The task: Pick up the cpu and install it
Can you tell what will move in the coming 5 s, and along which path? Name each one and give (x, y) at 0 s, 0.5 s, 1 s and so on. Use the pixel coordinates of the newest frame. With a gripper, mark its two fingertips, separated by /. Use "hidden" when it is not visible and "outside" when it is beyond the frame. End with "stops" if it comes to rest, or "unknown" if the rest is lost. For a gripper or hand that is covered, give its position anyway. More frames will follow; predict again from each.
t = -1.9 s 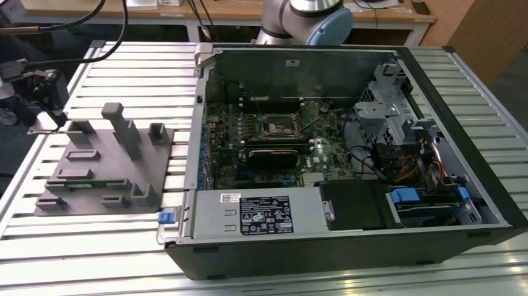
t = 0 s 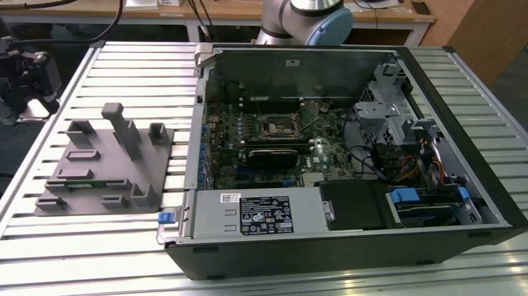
square silver CPU: (35, 111) (29, 104) (23, 97) (18, 89) (14, 82) (14, 79) (15, 76) (16, 74) (22, 74) (29, 74) (36, 73)
gripper: (64, 119)/(38, 119) (60, 114)/(34, 114) (56, 108)/(29, 107) (50, 100)/(22, 100) (45, 92)/(16, 92) (48, 91)/(19, 91) (50, 90)/(21, 90) (49, 87)/(20, 87) (55, 87)/(26, 87) (62, 87)/(33, 86) (69, 86)/(40, 86)

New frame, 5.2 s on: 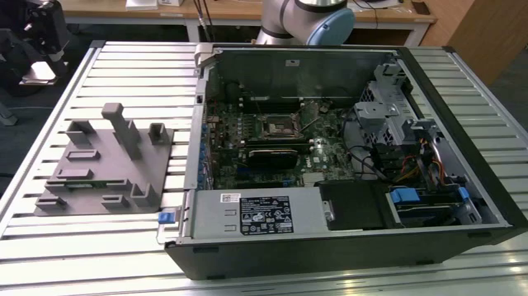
square silver CPU: (39, 73) (45, 73) (52, 73) (58, 73) (65, 72) (72, 72) (79, 72) (86, 71) (93, 71) (98, 71) (103, 71)
gripper: (71, 86)/(43, 86) (78, 86)/(49, 86) (84, 86)/(55, 85) (89, 85)/(61, 85) (95, 85)/(66, 85) (100, 85)/(72, 85) (106, 84)/(78, 84) (112, 84)/(83, 84) (117, 84)/(89, 84) (122, 84)/(94, 83) (127, 83)/(99, 83)

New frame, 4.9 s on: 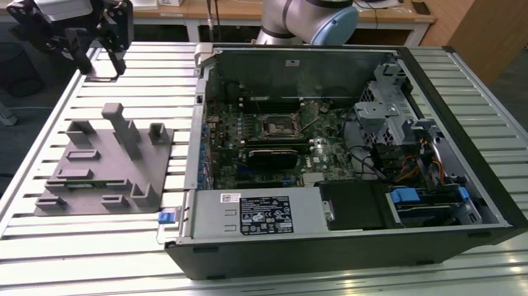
square silver CPU: (102, 71) (108, 71) (114, 70) (120, 69) (128, 67) (136, 67) (142, 66) (148, 66) (153, 65) (159, 65) (164, 64)
gripper: (126, 83)/(98, 83) (132, 83)/(104, 83) (136, 82)/(109, 82) (142, 81)/(114, 81) (149, 80)/(122, 80) (157, 79)/(129, 79) (162, 79)/(135, 78) (168, 78)/(141, 78) (173, 77)/(146, 77) (178, 76)/(151, 76) (183, 76)/(156, 76)

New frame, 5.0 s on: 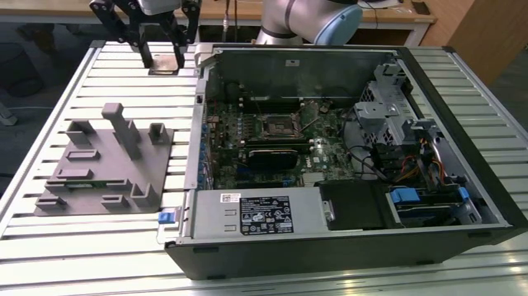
square silver CPU: (164, 64) (170, 63) (175, 62) (180, 61) (185, 59) (190, 57) (194, 55) (203, 55) (213, 55) (223, 56) (231, 56)
gripper: (183, 76)/(156, 76) (188, 76)/(161, 75) (193, 74)/(167, 74) (198, 72)/(172, 72) (202, 70)/(176, 70) (206, 67)/(180, 67) (211, 66)/(186, 66) (218, 65)/(193, 65) (228, 65)/(203, 65) (237, 65)/(212, 65) (244, 66)/(219, 65)

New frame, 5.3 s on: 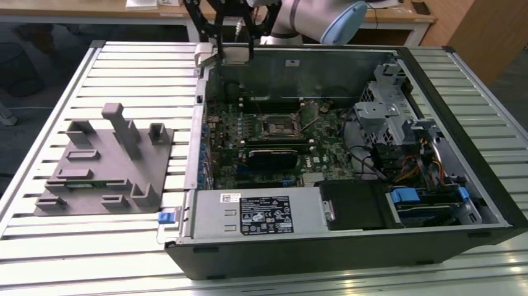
square silver CPU: (236, 56) (245, 56) (255, 56) (263, 56) (269, 56) (273, 56) stops
gripper: (249, 66)/(224, 65) (257, 65)/(233, 65) (267, 65)/(242, 65) (275, 65)/(250, 65) (280, 65)/(256, 65) (284, 65)/(260, 65) stops

